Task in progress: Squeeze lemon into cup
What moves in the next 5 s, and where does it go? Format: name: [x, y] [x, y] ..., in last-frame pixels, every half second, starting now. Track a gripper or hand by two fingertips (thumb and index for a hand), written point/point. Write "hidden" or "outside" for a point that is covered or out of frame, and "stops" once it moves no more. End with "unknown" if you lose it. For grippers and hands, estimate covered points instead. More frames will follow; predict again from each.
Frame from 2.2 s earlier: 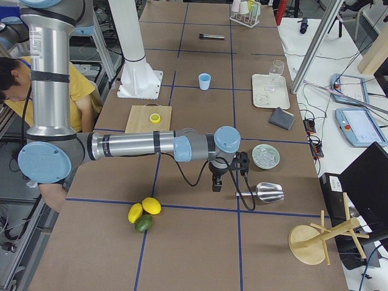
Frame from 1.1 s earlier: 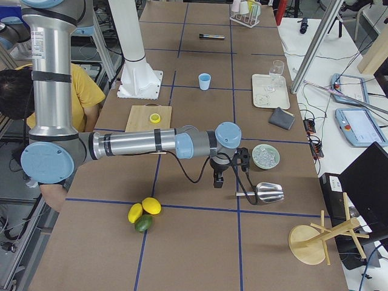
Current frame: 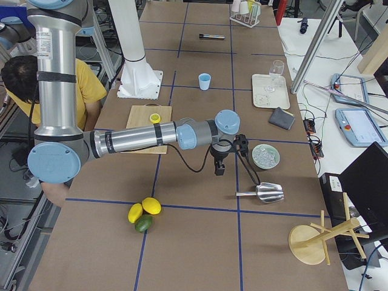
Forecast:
robot's right gripper: [214, 154]/[217, 172] [205, 139]/[209, 155] [189, 114]/[190, 129] [171, 107]/[171, 120] [161, 108]/[160, 120] [159, 109]/[157, 121] [157, 111]/[154, 123] [156, 114]/[154, 125] [156, 116]/[155, 124] [157, 114]/[155, 122] [157, 113]/[155, 120]

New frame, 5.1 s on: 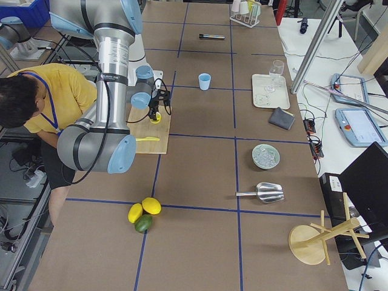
lemon slice: [157, 116] [157, 115] [158, 113] [158, 112] [159, 110] [167, 102] [178, 92] [189, 82] [201, 76] [207, 73] [207, 73]
hand on the left: outside outside outside outside outside outside outside [82, 159]/[81, 165] [80, 153]/[80, 159] stops
robot's right gripper: [157, 113]/[155, 120] [157, 112]/[156, 118] [157, 111]/[156, 117] [157, 108]/[155, 114] [158, 108]/[156, 114] [162, 102]/[160, 108] [172, 93]/[170, 100] [189, 80]/[186, 87] [202, 72]/[200, 79] [207, 70]/[204, 76] [207, 71]/[204, 78]

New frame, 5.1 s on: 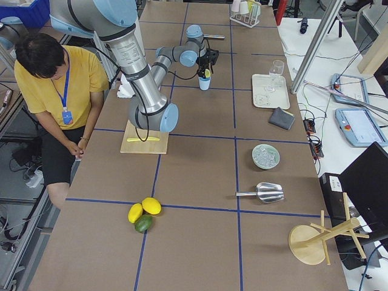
metal muddler with black tip: [212, 36] [212, 36] [212, 36] [212, 36] [212, 36] [212, 36] [213, 35] [213, 41] [214, 48] [214, 54] [213, 58]
robot's left gripper: outside outside [223, 7]/[219, 11] [220, 29]/[219, 34] [220, 34]/[219, 39] [219, 36]/[219, 39] [221, 35]/[221, 37] [222, 42]/[220, 43] [223, 42]/[220, 43] [220, 47]/[217, 48] [218, 50]/[216, 52]
robot's right gripper: [207, 71]/[204, 78] [207, 71]/[203, 80] [210, 75]/[206, 86] [215, 88]/[212, 101] [215, 91]/[212, 104] [215, 90]/[212, 103] [213, 87]/[209, 100] [208, 91]/[204, 105] [210, 95]/[205, 109] stops

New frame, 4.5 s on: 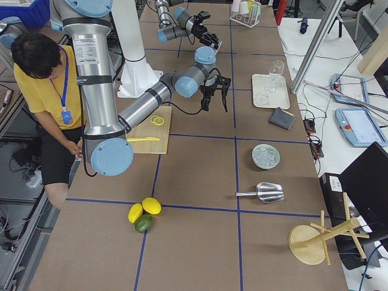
metal muddler with black tip: [214, 54] [213, 58] [212, 59] [210, 59] [208, 58] [212, 56] [221, 51] [223, 44] [218, 35] stops
hand on the left: [81, 150]/[81, 156] [81, 150]/[81, 156] [81, 150]/[81, 156] [81, 150]/[81, 156] [81, 150]/[81, 156] [81, 150]/[81, 156] [81, 150]/[81, 156] [82, 153]/[81, 158] [83, 158]/[82, 164] outside outside
robot's left gripper: [220, 46]/[217, 48] [218, 50]/[216, 52] [217, 56]/[215, 58] [213, 64]/[211, 65] [212, 57]/[209, 59] [213, 42]/[211, 43] [224, 40]/[222, 42] [237, 37]/[235, 40] [229, 32]/[228, 33] [221, 32]/[221, 34] [222, 34]/[222, 36]
robot's right gripper: [211, 96]/[207, 110] [212, 97]/[207, 111] [212, 98]/[207, 112] [212, 99]/[207, 112] [212, 98]/[207, 112] [213, 99]/[207, 112] [213, 100]/[207, 114] [213, 101]/[207, 114] [213, 103]/[208, 116] [213, 106]/[208, 120] [213, 106]/[208, 119]

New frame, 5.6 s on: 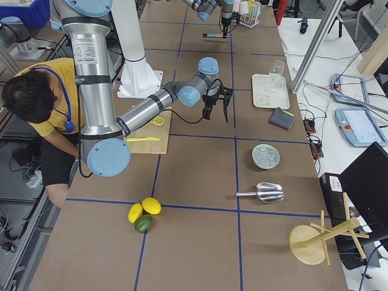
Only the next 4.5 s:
robot's left gripper: [223, 36]/[223, 38] [223, 35]/[223, 38] [226, 28]/[225, 35] [228, 10]/[226, 15] outside/[225, 2] outside outside stops
robot's right gripper: [213, 105]/[208, 119] [213, 106]/[208, 119] [214, 107]/[209, 121] [220, 123]/[217, 138] [223, 148]/[224, 166] [221, 164]/[223, 183] [220, 164]/[222, 184] stops

